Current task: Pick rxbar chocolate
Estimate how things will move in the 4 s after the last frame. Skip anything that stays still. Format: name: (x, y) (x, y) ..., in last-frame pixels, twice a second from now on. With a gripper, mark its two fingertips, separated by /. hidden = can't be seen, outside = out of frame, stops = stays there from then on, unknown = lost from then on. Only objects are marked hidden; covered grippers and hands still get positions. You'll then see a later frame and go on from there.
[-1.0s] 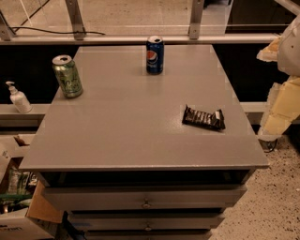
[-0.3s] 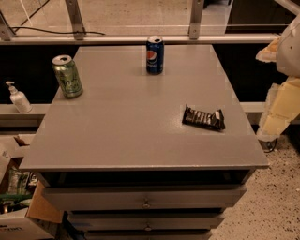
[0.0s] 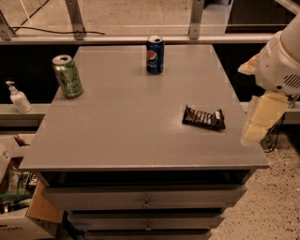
black rxbar chocolate bar: (203, 119) (203, 119) (203, 119) (203, 119) (203, 119) (203, 120) (204, 113) (206, 104) (208, 97)
robot gripper: (248, 143)/(240, 70) (227, 147)/(220, 80) (212, 145)/(207, 84) (207, 142)/(204, 87) (204, 138)/(202, 95) (202, 132)/(200, 105) (203, 120)/(201, 104) (205, 108)/(202, 98) (207, 99)/(205, 91)

